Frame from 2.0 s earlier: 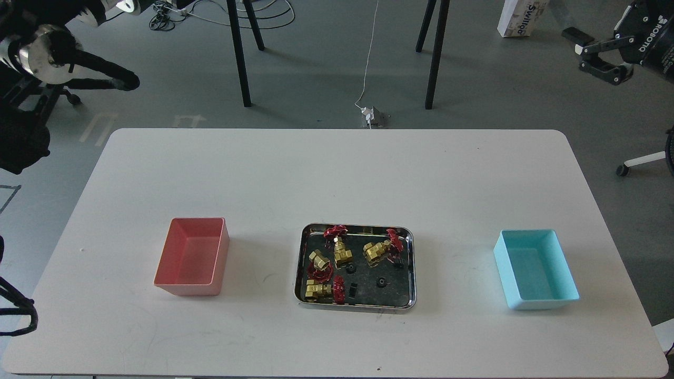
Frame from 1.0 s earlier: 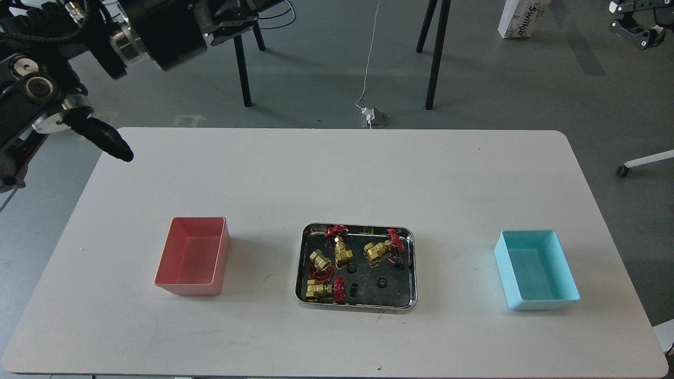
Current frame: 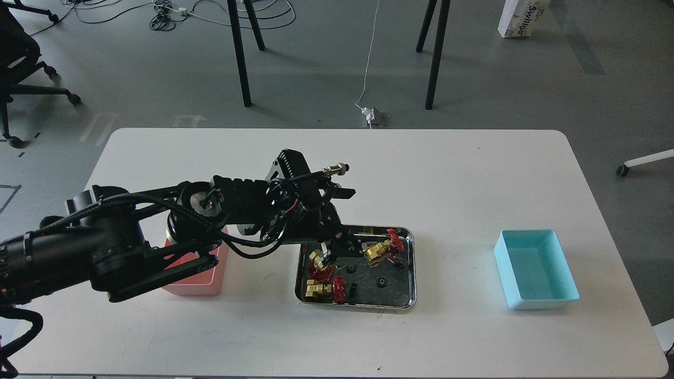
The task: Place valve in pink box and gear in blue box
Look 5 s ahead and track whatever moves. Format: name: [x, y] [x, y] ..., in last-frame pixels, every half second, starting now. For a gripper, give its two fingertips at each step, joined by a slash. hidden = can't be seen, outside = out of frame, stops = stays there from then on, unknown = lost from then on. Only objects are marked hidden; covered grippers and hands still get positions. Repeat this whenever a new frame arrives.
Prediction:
brass valve with red handwheel: [320, 265] [320, 265] [320, 265] [320, 265] [320, 265] [319, 263] [303, 254] [252, 213] [211, 219] [206, 241] [210, 265]
small black gear: [381, 282] [381, 282] [381, 282] [381, 282] [381, 282] [381, 282] [373, 283] [368, 285] stops
metal tray: [356, 266] [356, 266] [356, 266] [356, 266] [356, 266] [356, 266] [343, 266] stops
robot's left gripper: [366, 249]/[345, 206] [342, 216]/[318, 177] [306, 274]/[282, 239] [334, 288]/[309, 255] [331, 283]/[308, 256] [324, 271]/[315, 260] [306, 262]/[301, 257] [257, 214]/[251, 210] [206, 223]/[199, 219] [197, 238]/[176, 229] [202, 216]/[165, 205]

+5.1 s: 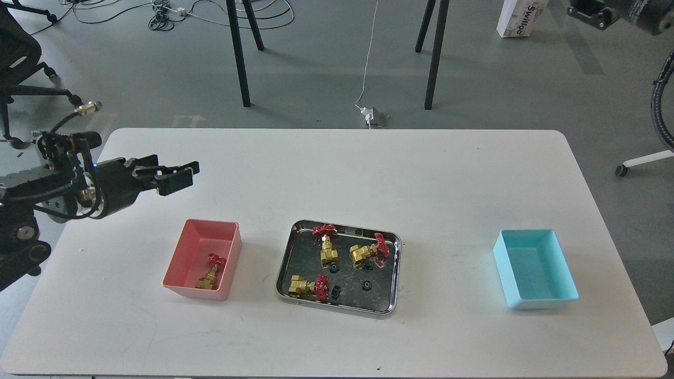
robot's left gripper: [182, 157]/[144, 156] outside outside outside outside outside outside stops
robot's right gripper: outside [328, 219]/[363, 205] [325, 281]/[355, 253] [359, 285]/[388, 260] [358, 285]/[385, 264] [354, 291]/[380, 272] [350, 294]/[375, 276] [349, 299]/[373, 281] [357, 283]/[380, 262] [355, 289]/[379, 268] [354, 293]/[378, 273]

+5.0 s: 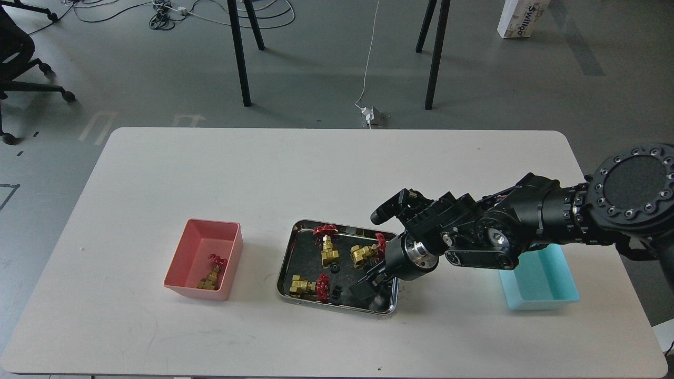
small black gear: hidden hidden hidden hidden hidden hidden hidden [372, 292] [368, 281] [422, 259] [513, 243]
robot's right gripper: [354, 293]/[377, 272] [362, 304]/[383, 282] [365, 299]/[385, 276] [364, 293]/[381, 271] [366, 295]/[380, 275] [367, 293]/[378, 277] [368, 291]/[377, 279] [372, 286]/[374, 284] [364, 272]/[366, 270] [365, 236]/[367, 234] [514, 248]/[519, 247]

